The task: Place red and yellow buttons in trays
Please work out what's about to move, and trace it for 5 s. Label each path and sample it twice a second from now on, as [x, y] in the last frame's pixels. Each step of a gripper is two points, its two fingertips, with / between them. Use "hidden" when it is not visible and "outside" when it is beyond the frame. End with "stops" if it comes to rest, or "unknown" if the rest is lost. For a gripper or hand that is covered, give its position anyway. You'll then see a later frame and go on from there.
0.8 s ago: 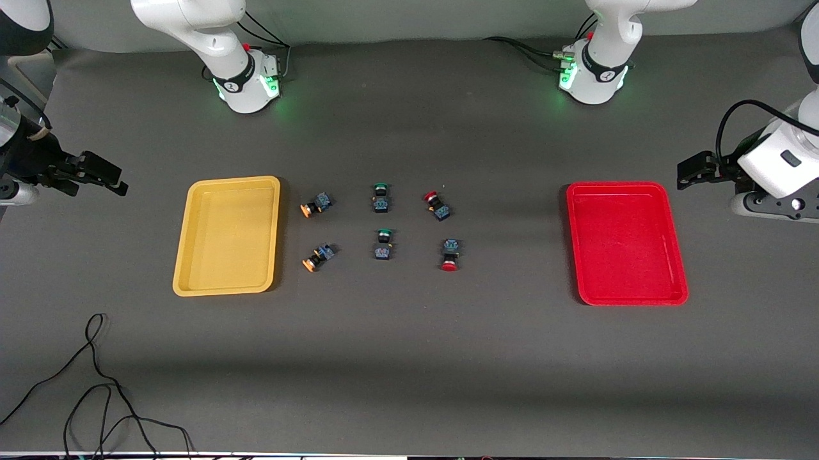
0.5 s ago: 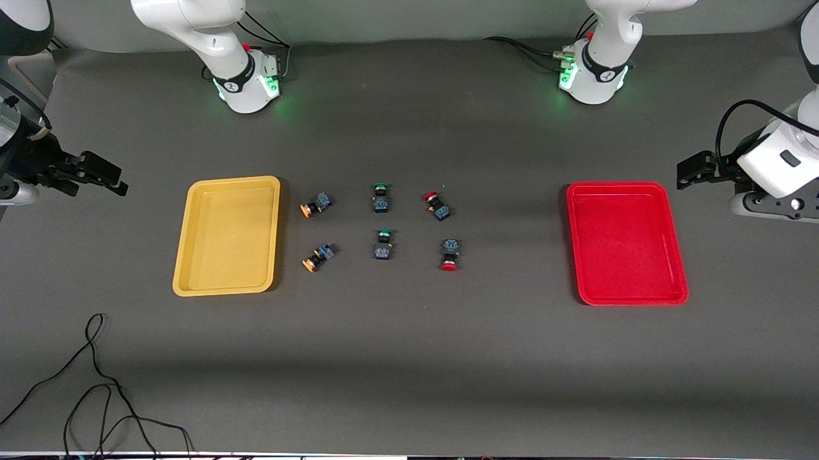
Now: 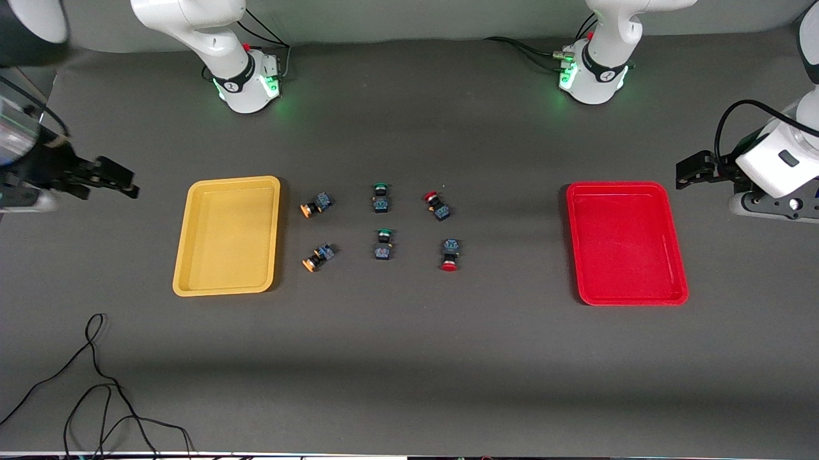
yellow push button: [316, 204] [316, 204] [316, 204] [316, 204] [316, 204] [316, 204] [316, 204] [291, 202] [251, 200] [236, 203] [231, 206]
red push button: [436, 204] [436, 204] [436, 204] [436, 204] [436, 204] hidden hidden hidden hidden [627, 221] [617, 231]
robot's left gripper: [680, 185]/[733, 190] [640, 183]/[690, 188] [506, 178]/[549, 174] [444, 183]/[482, 174] [439, 212]/[473, 201] [431, 223]/[462, 211] [429, 216]/[455, 206] [442, 218]/[455, 213] [491, 216]/[508, 216] [598, 222]/[615, 223] [607, 243]/[623, 244]
robot's right gripper: [90, 196]/[136, 195] [138, 204]/[182, 202] [243, 192]/[277, 206] [273, 192]/[300, 211] [295, 194]/[318, 214] [305, 193]/[327, 213] [314, 200]/[324, 209] [304, 196]/[313, 205] [234, 196]/[244, 205] [227, 200]/[236, 208] [225, 203]/[234, 211]

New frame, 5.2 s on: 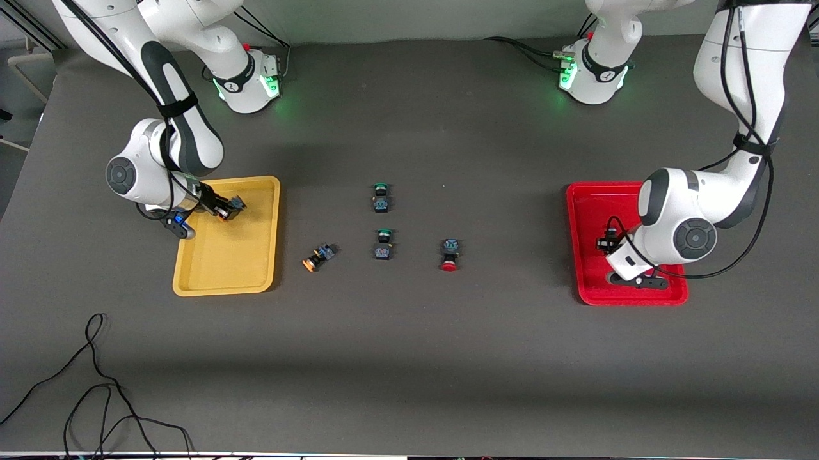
yellow push button: [319, 257] [319, 257] [319, 257] [319, 257] [315, 255] [286, 248] [232, 243] [238, 247] stops
red push button: [449, 254] [449, 254] [449, 254] [449, 254] [449, 254] hidden hidden hidden hidden [658, 245] [650, 247]
robot's left gripper: [602, 247]/[618, 249] [611, 246]/[648, 249] [578, 238]/[619, 244] [481, 237]/[520, 243] [430, 239]/[465, 243] [434, 247]/[464, 250] [441, 254]/[455, 254] [501, 242]/[518, 241] [630, 231]/[647, 231] [648, 242]/[663, 243] [657, 236]/[695, 239]
robot's right gripper: [226, 202]/[237, 212] [217, 207]/[239, 225] [260, 227]/[284, 248] [305, 244]/[326, 266] [315, 254]/[324, 263] [280, 243]/[288, 251] [226, 243]/[234, 250] [229, 241]/[242, 251] [207, 237]/[232, 253] [131, 197]/[163, 207] [96, 169]/[134, 176]

